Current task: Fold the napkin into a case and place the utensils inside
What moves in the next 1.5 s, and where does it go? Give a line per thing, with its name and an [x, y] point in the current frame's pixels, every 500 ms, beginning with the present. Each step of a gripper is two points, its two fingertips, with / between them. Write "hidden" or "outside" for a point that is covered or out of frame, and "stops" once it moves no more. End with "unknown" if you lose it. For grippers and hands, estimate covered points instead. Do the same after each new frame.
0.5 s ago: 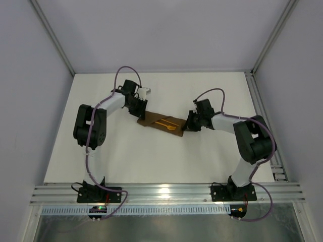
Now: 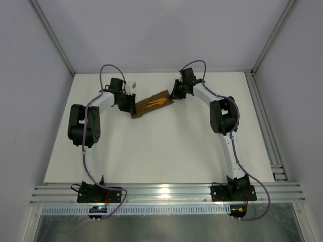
robot's left gripper: [133, 112]/[136, 113] [131, 111]/[137, 112] [120, 99]/[135, 99] [82, 105]/[98, 103]
robot's right gripper: [170, 99]/[171, 99] [167, 93]/[175, 96] [187, 64]/[202, 67] [241, 96]/[258, 103]

